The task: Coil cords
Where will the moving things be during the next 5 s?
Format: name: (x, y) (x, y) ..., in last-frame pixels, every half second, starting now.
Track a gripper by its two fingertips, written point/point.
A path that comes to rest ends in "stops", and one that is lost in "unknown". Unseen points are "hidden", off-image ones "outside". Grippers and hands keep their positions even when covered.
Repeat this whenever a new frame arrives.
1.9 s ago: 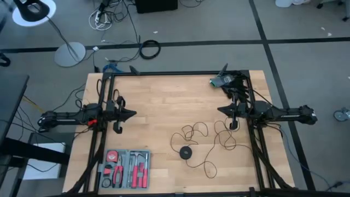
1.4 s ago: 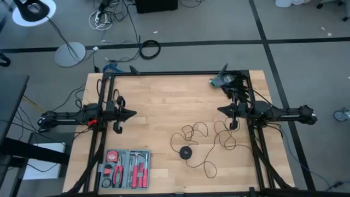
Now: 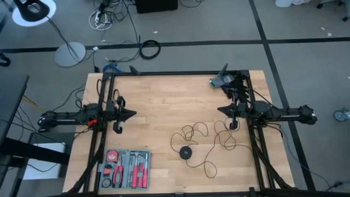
robot's left gripper: (136, 113)/(136, 113) (136, 113)/(136, 113) (136, 113)/(136, 113) (136, 113)/(136, 113) (135, 111)/(135, 111) (135, 108)/(135, 111) (136, 109)/(136, 113) (154, 119)/(154, 122) (172, 134)/(173, 137) (182, 144)/(183, 147) (185, 148)/(186, 151)

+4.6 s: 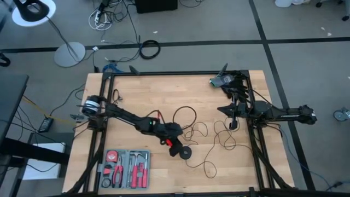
black round spool: (185, 153) (187, 153) (187, 152) (187, 152) (187, 152) (188, 153) (188, 153) (189, 154) (191, 155) (193, 157) (193, 149)
robot's left gripper: (183, 145)/(184, 148) (185, 148)/(187, 151) (188, 146)/(189, 149) (186, 145)/(187, 148) (186, 144)/(188, 147) (186, 146)/(187, 149) (185, 149)/(186, 151) (185, 150)/(186, 152) (187, 152)/(188, 154) (192, 152)/(192, 152) (196, 147)/(196, 147)

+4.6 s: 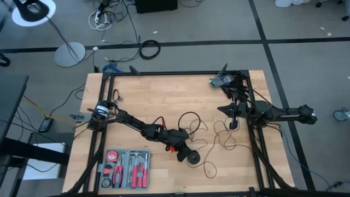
black round spool: (194, 157) (193, 147) (192, 142) (192, 142) (192, 142) (192, 142) (192, 142) (194, 143) (192, 136) (180, 117) (173, 116)
robot's left gripper: (193, 152)/(193, 152) (195, 145)/(195, 145) (186, 137)/(186, 137) (188, 138)/(188, 138) (187, 140)/(187, 143) (187, 139)/(187, 142) (187, 137)/(188, 140) (191, 140)/(191, 140) (194, 135)/(194, 135) (177, 113)/(177, 113) (162, 119)/(162, 119)

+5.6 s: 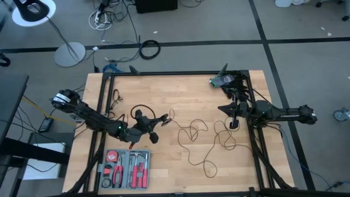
black round spool: (166, 120) (166, 120) (166, 121) (167, 121) (172, 117) (172, 116) (174, 118) (175, 119) (177, 119) stops
robot's left gripper: (160, 119)/(160, 119) (156, 117)/(156, 117) (155, 116)/(155, 116) (163, 120)/(163, 120) (167, 116)/(167, 116) (167, 115)/(167, 115) (168, 118)/(168, 118) (169, 120)/(169, 120) (172, 120)/(172, 120) stops
robot's right gripper: (218, 107)/(218, 107) (218, 107)/(218, 107) (218, 107)/(218, 107) (219, 106)/(219, 106) (212, 113)/(212, 113) (199, 117)/(199, 117) (181, 118)/(181, 117) (180, 120)/(180, 118) (181, 123)/(181, 120) (181, 123)/(181, 122) (181, 123)/(181, 123)

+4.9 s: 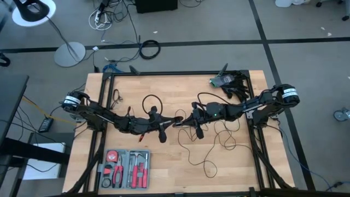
black round spool: (179, 121) (178, 124) (177, 124) (177, 123) (176, 123) (176, 123) (172, 119) (167, 120) (163, 120) (158, 120) (158, 121)
robot's left gripper: (174, 119)/(175, 122) (170, 123)/(171, 126) (171, 123)/(172, 126) (172, 122)/(173, 126) (173, 123)/(173, 124) (173, 122)/(173, 122) (168, 119)/(168, 119) (160, 119)/(160, 119) (160, 122)/(160, 122) (155, 121)/(155, 121) (155, 121)/(155, 121)
robot's right gripper: (181, 123)/(181, 123) (182, 126)/(182, 126) (180, 124)/(180, 124) (181, 125)/(181, 125) (180, 125)/(180, 125) (180, 125)/(179, 125) (182, 124)/(182, 121) (184, 122)/(184, 120) (175, 121)/(176, 120) (174, 122)/(174, 120) (172, 119)/(172, 117)

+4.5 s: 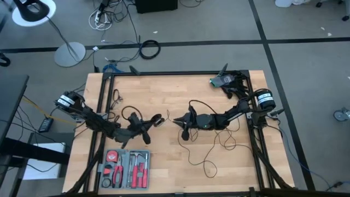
robot's right gripper: (174, 122)/(174, 120) (172, 119)/(172, 117) (173, 119)/(174, 117) (173, 118)/(174, 116) (173, 124)/(174, 123) (173, 122)/(174, 121) (174, 123)/(174, 122) (173, 123)/(173, 121) (173, 121)/(174, 121) (173, 122)/(174, 120) (170, 119)/(170, 114)

